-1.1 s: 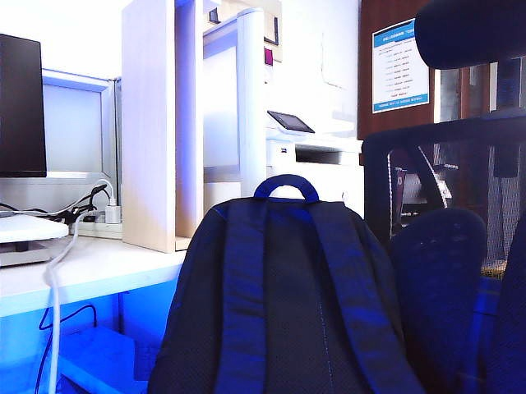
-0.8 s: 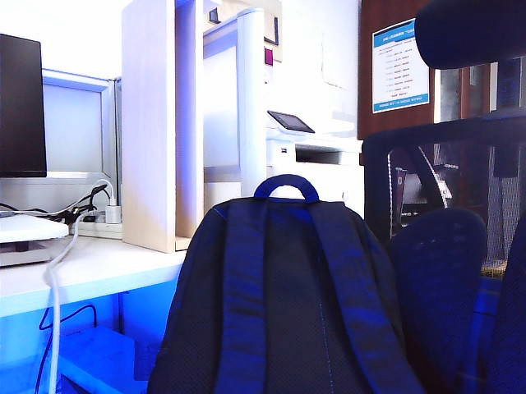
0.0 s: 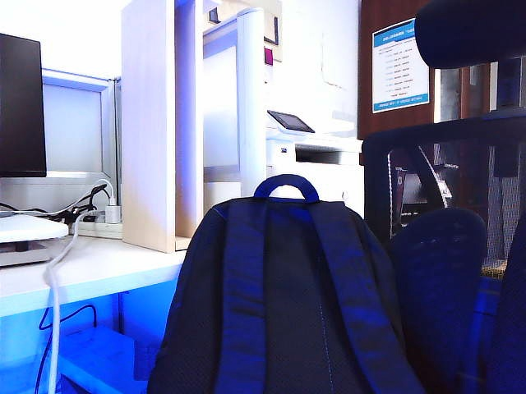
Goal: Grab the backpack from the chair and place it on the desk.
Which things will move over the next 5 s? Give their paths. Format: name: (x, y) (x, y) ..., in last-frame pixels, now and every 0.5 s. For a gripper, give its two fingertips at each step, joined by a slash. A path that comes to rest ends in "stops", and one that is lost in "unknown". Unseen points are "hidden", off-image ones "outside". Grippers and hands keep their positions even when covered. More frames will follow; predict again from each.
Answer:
dark blue backpack: (287, 320) (287, 320) (287, 320) (287, 320) (287, 320) (287, 320) (288, 319) (287, 298) (283, 254) (211, 192) (99, 119)
left gripper: outside outside (128, 11)/(93, 42) (167, 84)/(138, 108) (206, 151)/(179, 168) (238, 204)/(212, 216) (251, 221)/(231, 225) (241, 186)/(233, 188) (225, 114)/(218, 115) outside outside
right gripper: outside outside outside outside outside (441, 23)/(494, 75) (431, 36)/(480, 88) (422, 30)/(468, 86) (410, 19)/(452, 83) (398, 10)/(435, 59) (386, 3)/(419, 25)

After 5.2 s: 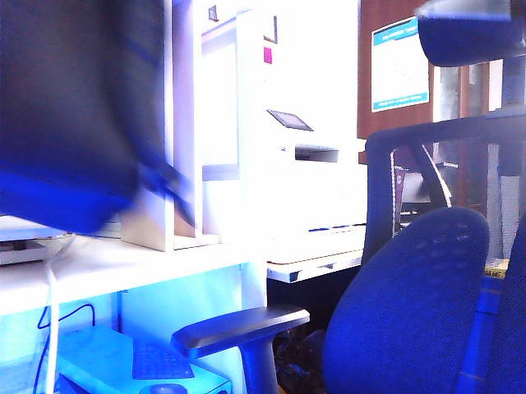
dark blue backpack: (62, 94) (12, 128) (46, 192) (61, 218) stops
right gripper: (382, 0)/(413, 13) (375, 0)/(406, 10) (372, 0)/(402, 6) outside outside outside outside outside outside outside outside

